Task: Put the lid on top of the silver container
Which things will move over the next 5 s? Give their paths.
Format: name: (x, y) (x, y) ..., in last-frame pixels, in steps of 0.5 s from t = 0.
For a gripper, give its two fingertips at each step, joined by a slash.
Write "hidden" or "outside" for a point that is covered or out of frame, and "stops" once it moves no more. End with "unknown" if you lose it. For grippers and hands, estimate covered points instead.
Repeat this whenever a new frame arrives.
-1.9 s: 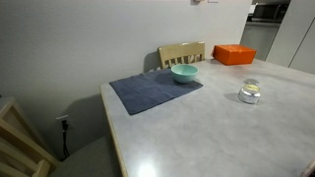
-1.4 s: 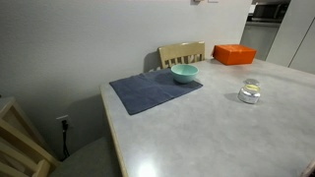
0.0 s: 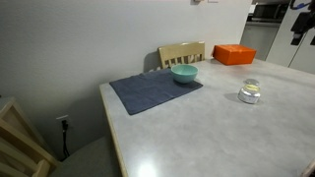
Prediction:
black robot gripper: (294, 45)/(313, 45) (290, 49)/(309, 50) (284, 50)/(302, 50) (275, 55)/(293, 55) (257, 65)/(276, 66) (247, 72)/(265, 74) (244, 75)/(262, 77) (241, 78)/(259, 81) (243, 78)/(260, 83) (248, 79)/(267, 84) (250, 81)/(270, 85)

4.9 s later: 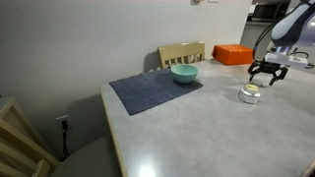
small round silver lid: (257, 84) (256, 83) (256, 83) (255, 83) (255, 83) (254, 82) (253, 82) stops
black robot gripper: (250, 81)/(270, 85) (249, 80)/(268, 84) (247, 79)/(266, 84) (247, 80)/(265, 84) (246, 81)/(265, 85) (247, 81)/(262, 84) (249, 76)/(259, 78) (248, 73)/(262, 75) (245, 79)/(262, 81) (243, 82)/(258, 84) (243, 82)/(257, 83)

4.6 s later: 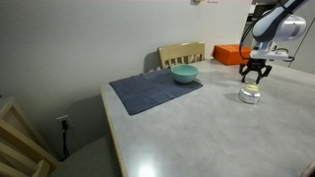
small round silver lid: (251, 82) (251, 82) (254, 75) (266, 64) (277, 63) (267, 74) (259, 77) (250, 78) (240, 80) (240, 82) (249, 82)
black robot gripper: (243, 82)/(257, 84) (243, 83)/(257, 83) (247, 76)/(260, 75) (260, 65)/(272, 62) (271, 65)/(282, 61) (262, 76)/(271, 72) (255, 79)/(264, 75) (244, 79)/(253, 76) (234, 81)/(244, 79) (235, 82)/(245, 81) (244, 82)/(254, 82)

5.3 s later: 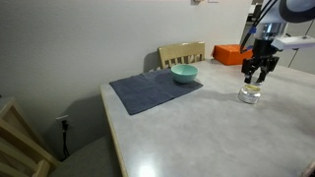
small round silver lid: (253, 83) (254, 86) (253, 88) (253, 88) (253, 86) (250, 86) (248, 87) (246, 88) (243, 88) stops
silver container: (250, 94) (250, 94) (250, 94) (249, 94) (249, 94) (248, 94) (246, 95) (244, 95) (241, 96) stops
black robot gripper: (248, 83)/(259, 83) (248, 86)/(260, 85) (248, 88)/(259, 88) (247, 88)/(257, 87) (247, 86)/(257, 85) (244, 86)/(255, 85) (241, 87)/(252, 86) (240, 88)/(251, 87) (237, 88)/(248, 87) stops

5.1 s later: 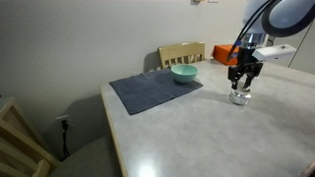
black robot gripper: (234, 89)/(246, 88) (234, 89)/(246, 88) (234, 89)/(246, 88) (234, 89)/(246, 88) (233, 89)/(246, 87) (234, 86)/(249, 85) (237, 87)/(253, 87) (238, 90)/(253, 90) (236, 91)/(251, 90) stops

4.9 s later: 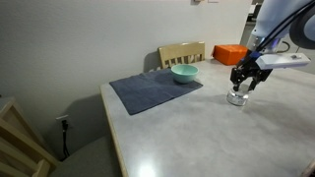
small round silver lid: (243, 90) (241, 88) (241, 88) (238, 88) (235, 88) (234, 88) (233, 88) (232, 88) (232, 88) (232, 88) (235, 90)
silver container: (238, 97) (238, 97) (238, 97) (235, 96) (233, 96) (232, 96) stops
black robot gripper: (235, 90)/(251, 90) (234, 89)/(249, 88) (234, 88)/(248, 88) (231, 89)/(245, 87) (228, 89)/(242, 87) (226, 89)/(240, 87) (225, 89)/(239, 87) (224, 88)/(238, 87) (224, 89)/(238, 87) (225, 89)/(239, 87) (228, 90)/(243, 89)

